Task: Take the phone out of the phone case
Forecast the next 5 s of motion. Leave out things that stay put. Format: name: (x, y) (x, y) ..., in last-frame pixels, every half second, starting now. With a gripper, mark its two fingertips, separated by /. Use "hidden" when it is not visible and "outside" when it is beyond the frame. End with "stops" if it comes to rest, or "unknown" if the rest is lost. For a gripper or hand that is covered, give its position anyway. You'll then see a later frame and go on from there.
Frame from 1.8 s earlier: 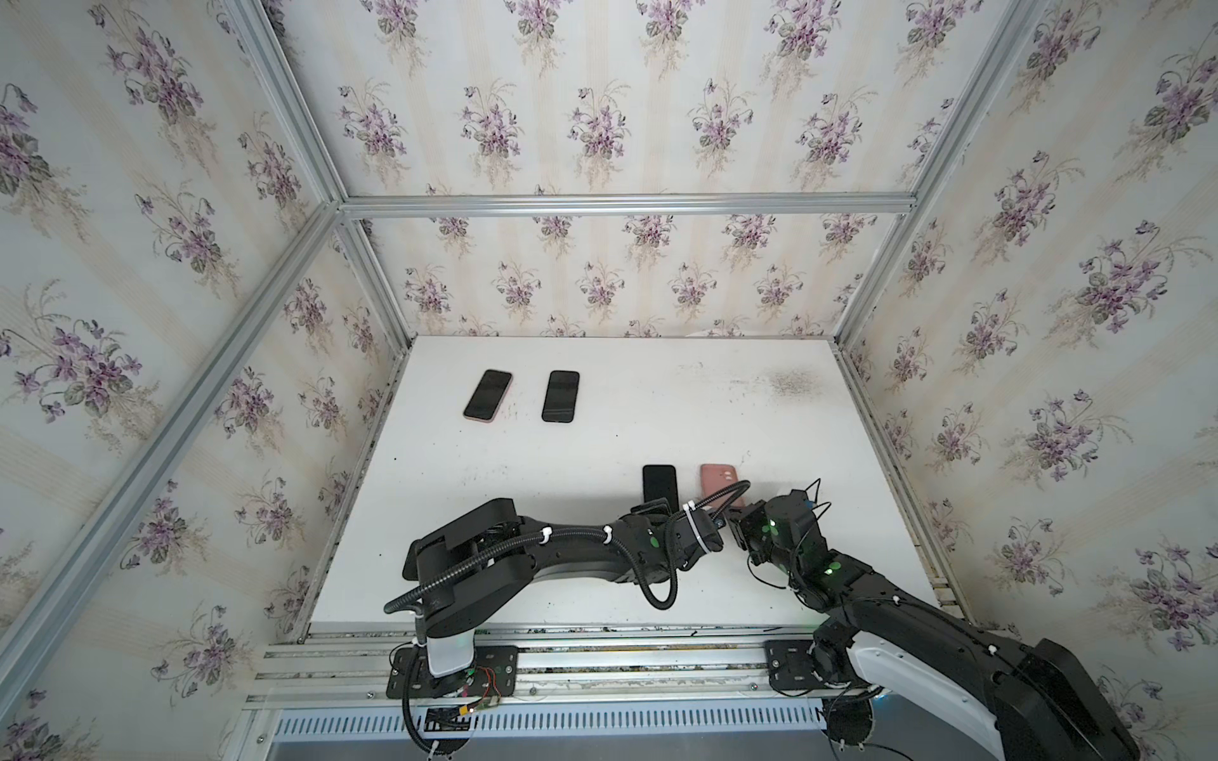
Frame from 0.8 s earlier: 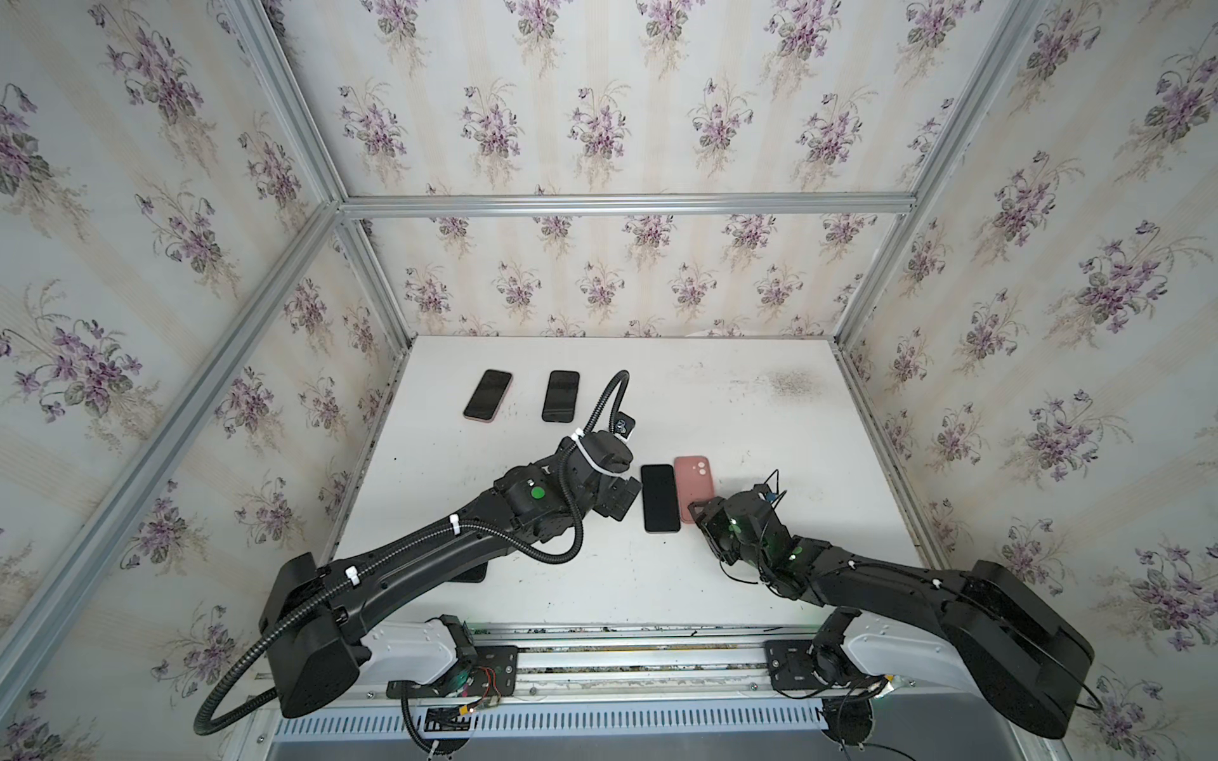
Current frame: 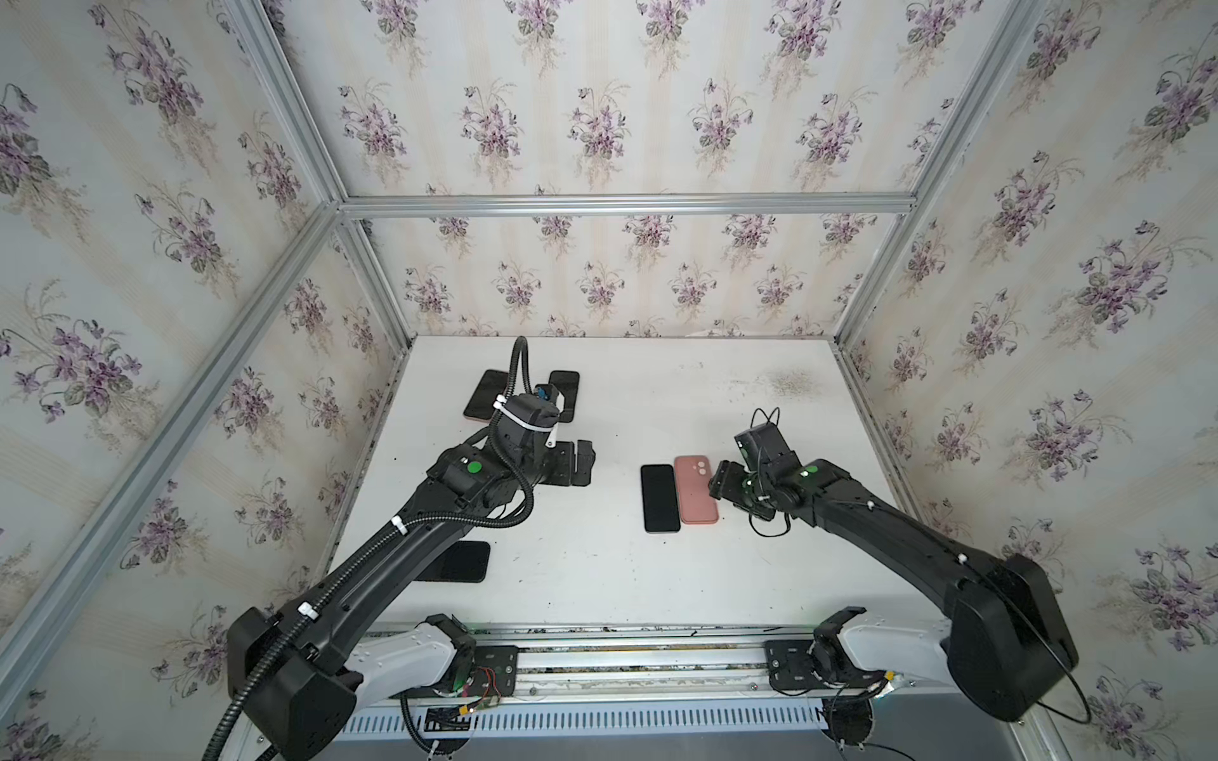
robot's left gripper: (544, 453)/(594, 457) (516, 510)/(562, 492) (497, 524)/(541, 499) (492, 527)/(535, 500) (483, 534)/(524, 502) (463, 568)/(490, 521) (454, 586)/(469, 533) (452, 587)/(464, 533) (456, 588)/(465, 547) (470, 579)/(475, 550) (469, 578)/(474, 525)
robot's right gripper: (710, 484)/(742, 499) (704, 497)/(723, 498) (704, 504)/(714, 504) (703, 510)/(711, 510) (695, 513)/(719, 511) (681, 479)/(724, 475) (660, 482)/(702, 473) (642, 493)/(684, 483) (637, 494)/(679, 485) stops

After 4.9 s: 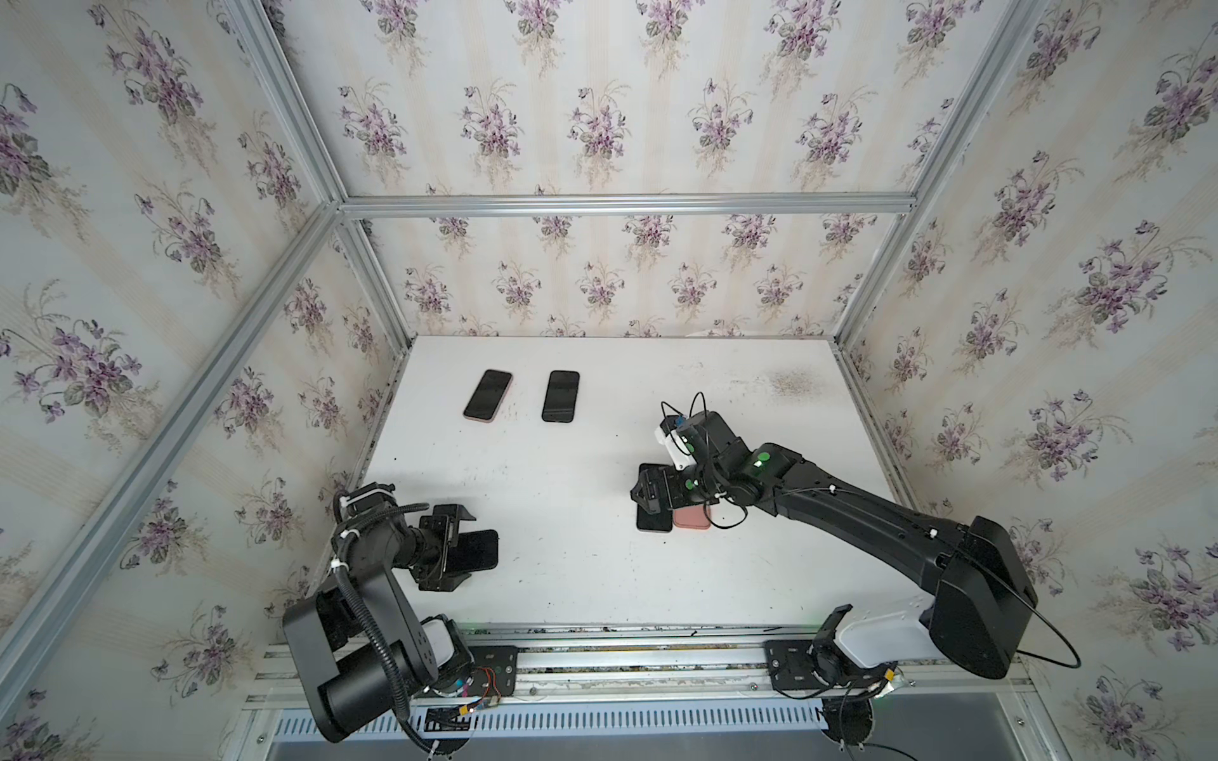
black phone in dark case: (462, 552) (462, 553) (462, 555) (462, 556) (462, 556) (464, 558) (466, 561) (472, 561) (492, 544) (514, 523) (537, 502)
robot's left gripper: (470, 578)/(475, 525) (446, 586)/(454, 533) (435, 593)/(443, 541) (439, 595)/(443, 543) (441, 597)/(444, 545) (441, 597)/(446, 548) (440, 595)/(447, 551) (441, 594)/(452, 552) (471, 556)/(481, 516) (487, 532)/(501, 495) (506, 511)/(525, 478)
robot's right gripper: (633, 495)/(674, 488) (631, 499)/(671, 491) (628, 505)/(667, 497) (622, 504)/(661, 494) (622, 503)/(660, 494) (612, 505)/(647, 495) (610, 506)/(644, 497) (607, 508)/(641, 501) (599, 507)/(632, 502) (581, 513)/(609, 506) (569, 521)/(593, 514)

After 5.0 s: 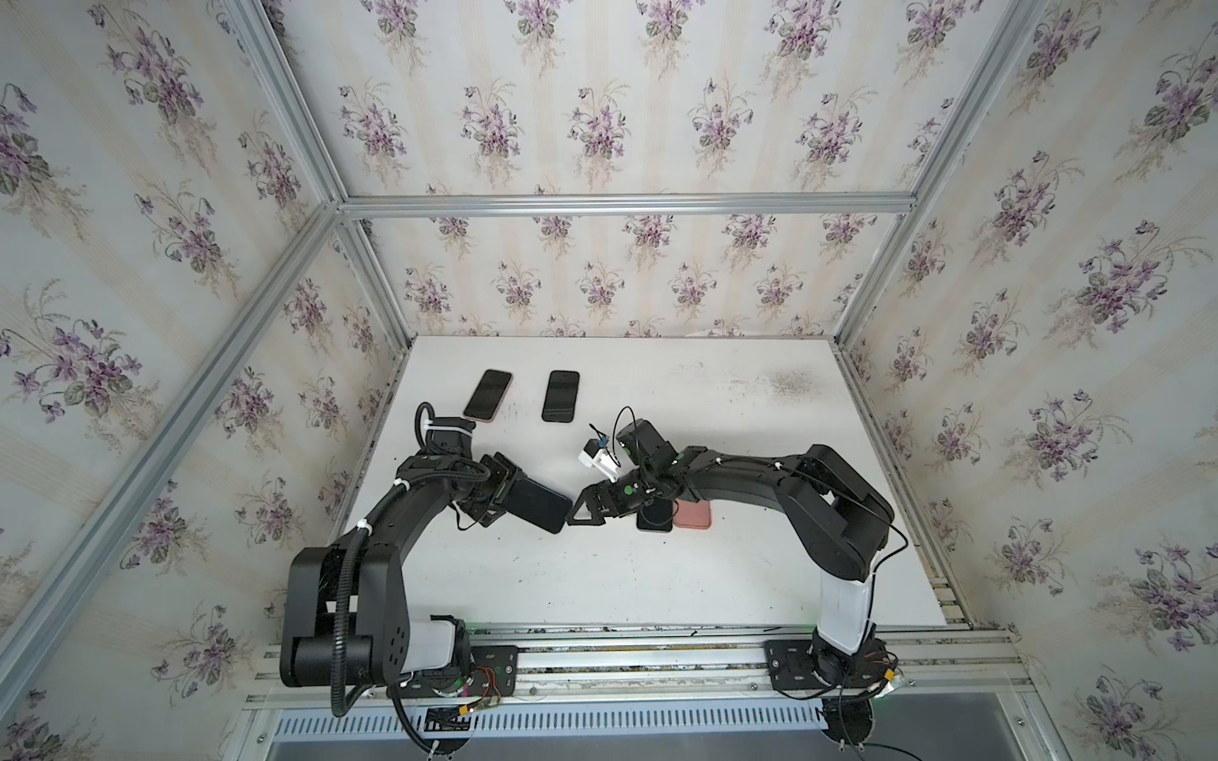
black phone in dark case: (537, 502) (554, 493) (563, 485) (574, 468) (624, 416) (662, 386) (650, 379) (643, 384) (639, 383) (634, 378) (625, 358)
robot's left gripper: (506, 511)/(525, 478) (527, 495)/(550, 467) (538, 483)/(563, 458) (544, 455)/(575, 429) (530, 341)/(567, 321) (585, 320)/(615, 329) (614, 344)/(632, 365) (626, 352)/(634, 363) (632, 358)/(634, 361) (614, 334)/(616, 335) (580, 301)/(581, 297)
robot's right gripper: (569, 521)/(593, 514) (568, 514)/(586, 505) (578, 506)/(586, 502) (582, 494)/(585, 492) (637, 446)/(640, 444) (670, 418)/(672, 413) (652, 413)/(653, 408) (645, 419)/(646, 414) (643, 425)/(643, 420) (647, 422)/(655, 399) (654, 380)/(666, 374)

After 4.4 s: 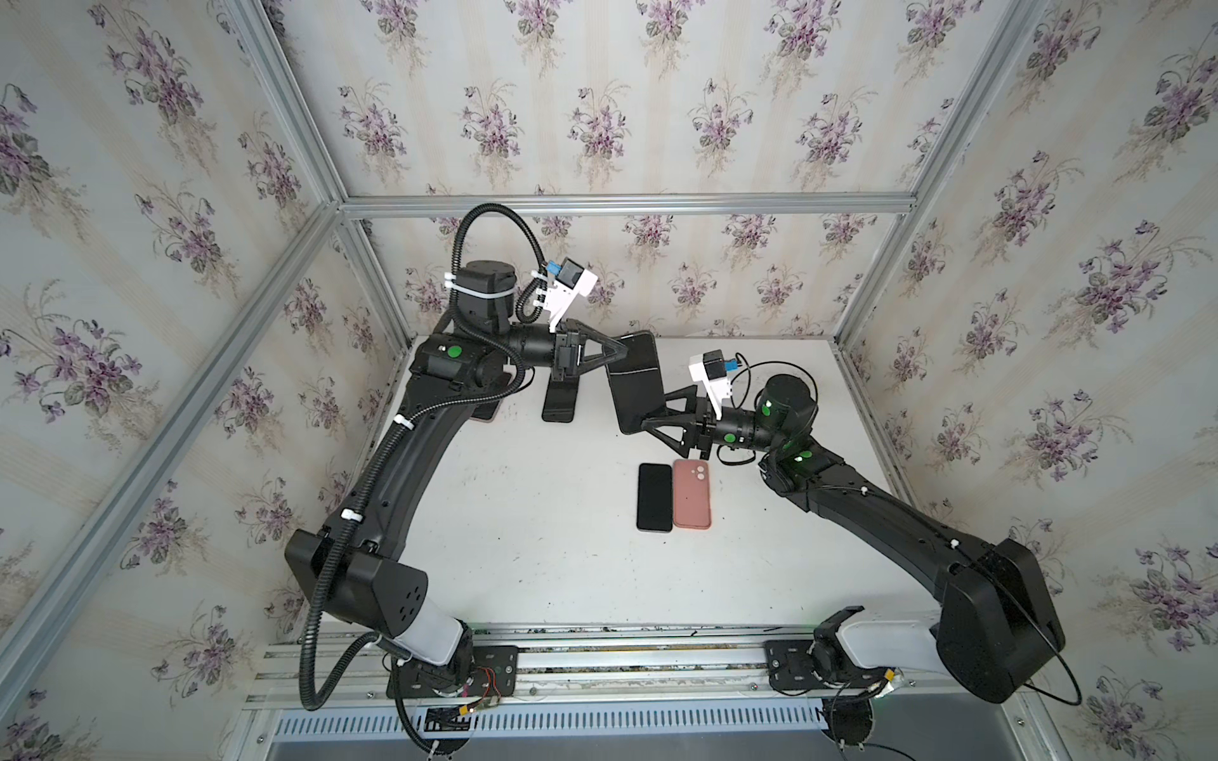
black phone in dark case: (636, 382) (627, 362) (618, 342) (609, 322) (609, 317) (611, 312) (615, 304) (632, 318) (623, 353) (614, 387) (605, 422)
robot's left gripper: (624, 348)/(625, 350) (583, 300)/(584, 297) (575, 309)/(575, 304) (575, 309)/(575, 305) (575, 304)/(576, 300) (577, 301)/(577, 297) (582, 292)/(582, 287) (598, 296)/(598, 292) (598, 335)/(599, 336) (592, 388)/(594, 392) (593, 392)/(596, 396)
robot's right gripper: (643, 425)/(648, 404) (654, 390)/(667, 381) (633, 367)/(639, 363) (634, 360)/(636, 358) (633, 356)/(633, 356) (633, 355)/(633, 355) (637, 349)/(638, 349) (669, 369)/(678, 367) (694, 422)/(710, 397) (663, 450)/(664, 424) (641, 472)/(638, 448)

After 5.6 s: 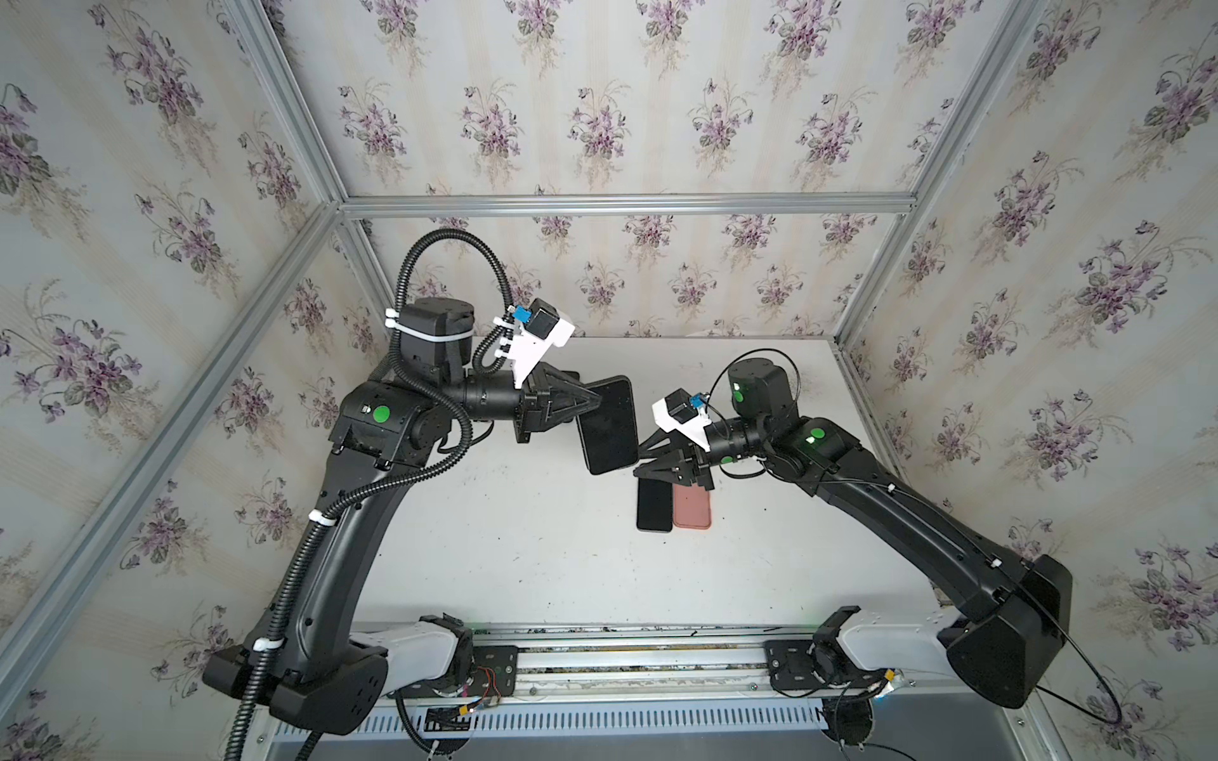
black phone in dark case: (607, 424) (611, 428) (613, 430) (622, 425) (630, 417) (636, 386) (640, 368) (642, 368) (645, 368) stops
robot's left gripper: (597, 394)/(599, 399) (601, 396)/(602, 401) (606, 395)/(607, 399) (627, 383)/(628, 385) (633, 371)/(634, 373) (625, 330)/(626, 328) (626, 330)/(626, 327) (627, 332)/(627, 329) (630, 330)/(630, 327) (634, 332)/(634, 330) (638, 338)/(639, 335)
robot's right gripper: (635, 473)/(632, 455) (634, 468)/(632, 461) (633, 476)/(632, 469) (629, 477)/(628, 469) (638, 463)/(641, 448) (653, 449)/(665, 431) (646, 429)/(657, 413) (646, 429)/(655, 411) (650, 423)/(660, 407) (661, 413)/(670, 403) (664, 418)/(669, 411)

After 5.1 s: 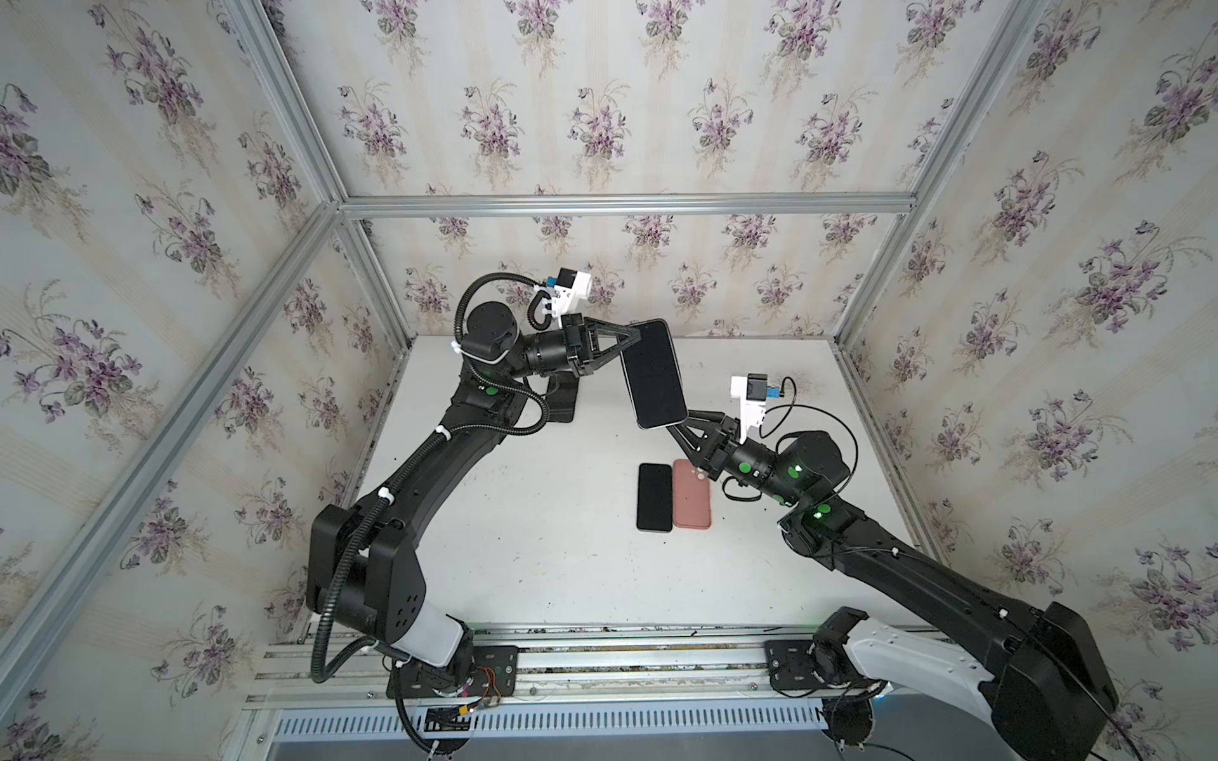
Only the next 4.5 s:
black phone in dark case: (653, 373) (653, 383) (660, 422) (681, 458) (701, 486) (702, 489) (702, 489) (701, 488) (700, 486) (711, 482)
robot's left gripper: (639, 338)/(639, 336) (641, 346)/(642, 344) (654, 384)/(656, 376) (663, 411)/(675, 392) (668, 410)/(693, 406) (690, 477)/(715, 507) (697, 483)/(717, 512) (696, 485)/(706, 500) (702, 490)/(704, 493) (693, 466)/(696, 470)
robot's right gripper: (666, 418)/(670, 412) (675, 411)/(676, 409) (683, 443)/(683, 442) (705, 482)/(707, 483) (717, 498)/(719, 499) (718, 499)/(720, 500) (718, 498)/(720, 500) (716, 498)/(718, 499) (716, 495)/(719, 496) (725, 487)/(727, 488)

